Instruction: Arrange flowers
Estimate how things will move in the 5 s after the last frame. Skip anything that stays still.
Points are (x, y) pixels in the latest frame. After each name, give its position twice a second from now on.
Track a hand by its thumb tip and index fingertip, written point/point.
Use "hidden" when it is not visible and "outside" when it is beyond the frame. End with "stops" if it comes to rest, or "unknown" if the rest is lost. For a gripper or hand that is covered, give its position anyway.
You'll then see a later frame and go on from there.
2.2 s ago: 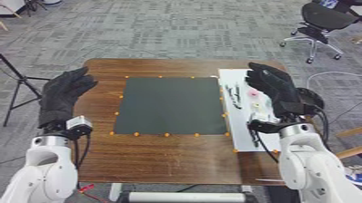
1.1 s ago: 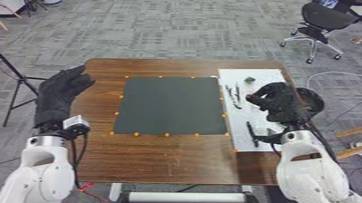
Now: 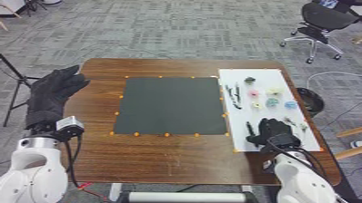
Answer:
single dark green leafy sprig: (252, 134) (250, 135) (246, 136) (244, 135) (244, 135) (244, 135) (243, 135) (240, 135) (238, 131) (225, 119) (185, 111)
black office chair: (322, 27) (322, 27) (322, 27) (322, 27) (322, 27) (322, 27) (323, 27) (324, 25) (329, 20) (334, 14) (337, 11)
left black-gloved robot hand: (89, 82)/(78, 67) (88, 83)/(78, 67) (86, 83)/(76, 68) (80, 85)/(71, 70) (76, 87)/(67, 72) (78, 86)/(69, 71) (79, 86)/(71, 71) (80, 85)/(71, 71) (79, 85)/(69, 70) (78, 87)/(70, 73) (73, 89)/(69, 77)
right black-gloved robot hand: (247, 139)/(261, 126) (249, 140)/(257, 127) (247, 133)/(252, 122) (241, 119)/(248, 109) (237, 120)/(248, 109) (238, 136)/(250, 123) (240, 139)/(247, 127) (241, 139)/(243, 130) (239, 134)/(241, 126) (224, 120)/(227, 113) (184, 112)/(187, 104)

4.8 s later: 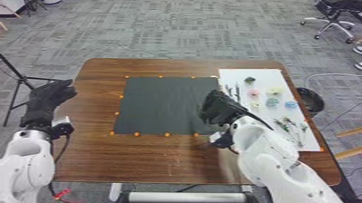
single dark green leafy sprig: (202, 115) (170, 109) (158, 116) (152, 125) (149, 128) stops
left black-gloved robot hand: (76, 93)/(72, 81) (73, 85)/(69, 73) (90, 76)/(87, 65) (98, 77)/(96, 66) (98, 86)/(96, 76) (92, 97)/(91, 88) (90, 101)/(89, 92) (91, 99)/(90, 90) (92, 96)/(92, 87) (93, 95)/(92, 86) (94, 92)/(93, 83)
right black-gloved robot hand: (201, 117)/(204, 109) (168, 109)/(171, 101) (156, 114)/(159, 107) (149, 122)/(154, 114) (144, 116)/(152, 109) (154, 121)/(162, 116) (157, 127)/(164, 122) (151, 133)/(157, 126) (146, 138)/(150, 129) (147, 143)/(152, 132) (142, 148)/(146, 133)

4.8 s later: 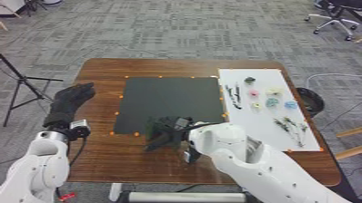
single dark green leafy sprig: (149, 129) (144, 127) (143, 126) (143, 125) (141, 125) stops
left black-gloved robot hand: (93, 92)/(93, 84) (95, 91)/(94, 82) (93, 91)/(92, 83) (93, 91)/(92, 83) (95, 90)/(94, 81) (94, 90)/(92, 81) (73, 94)/(71, 86) (69, 96)/(67, 87) (71, 97)/(69, 88) (73, 97)/(71, 89) (74, 97)/(73, 89)
right black-gloved robot hand: (145, 149)/(149, 135) (135, 146)/(138, 130) (144, 141)/(149, 126) (145, 134)/(152, 120) (141, 127)/(147, 115) (140, 123)/(146, 112) (180, 88)/(188, 75) (213, 82)/(224, 69) (242, 86)/(257, 74) (271, 90)/(290, 79) (284, 108)/(301, 97)

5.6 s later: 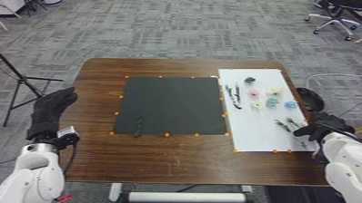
branched sprig with green tufts: (293, 131) (289, 130) (260, 124) (214, 115) (192, 111) (175, 114) (168, 116) (164, 118) stops
left black-gloved robot hand: (76, 96)/(74, 88) (76, 96)/(74, 88) (77, 96)/(74, 87) (78, 94)/(76, 86) (79, 94)/(78, 85) (82, 94)/(80, 85) (84, 94)/(83, 85) (85, 94)/(84, 85) stops
right black-gloved robot hand: (294, 134)/(308, 121) (290, 132)/(298, 125) (261, 125)/(267, 120) (217, 115)/(221, 109) (195, 108)/(198, 103) (179, 112)/(182, 106) (170, 111)/(176, 103) (166, 110)/(174, 101) (172, 109)/(181, 105) (178, 109)/(188, 110) (165, 115)/(178, 117)

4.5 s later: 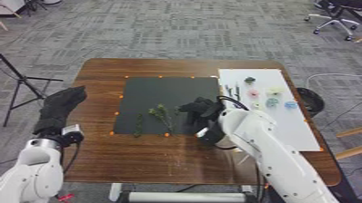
forked dark green sprig: (234, 96) (234, 96) (234, 96) (234, 96) hidden (234, 96) (234, 96) (234, 96) (232, 97) (229, 98) (227, 99)
right black-gloved robot hand: (178, 109)/(188, 110) (165, 115)/(178, 117) (156, 119)/(170, 122) (153, 121)/(167, 123) (193, 95)/(210, 85) (219, 94)/(235, 79) (222, 98)/(234, 85) (223, 101)/(232, 89) (223, 98)/(229, 87) (222, 94)/(227, 85) (221, 92)/(225, 85)

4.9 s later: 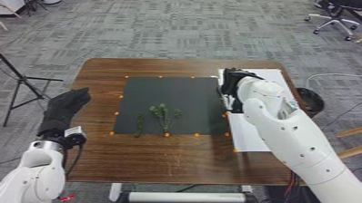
forked dark green sprig: (227, 99) (227, 99) (227, 100) (226, 100) (217, 103) (207, 106) (199, 109) (192, 111) (185, 113) stops
right black-gloved robot hand: (221, 91)/(225, 84) (219, 95)/(226, 87) (218, 100)/(227, 90) (223, 101)/(225, 93) (217, 104)/(218, 97) (208, 108)/(210, 101) (200, 111)/(203, 104) (191, 109)/(195, 103) (180, 105)/(190, 98) (172, 93)/(180, 85) (177, 103)/(185, 97)

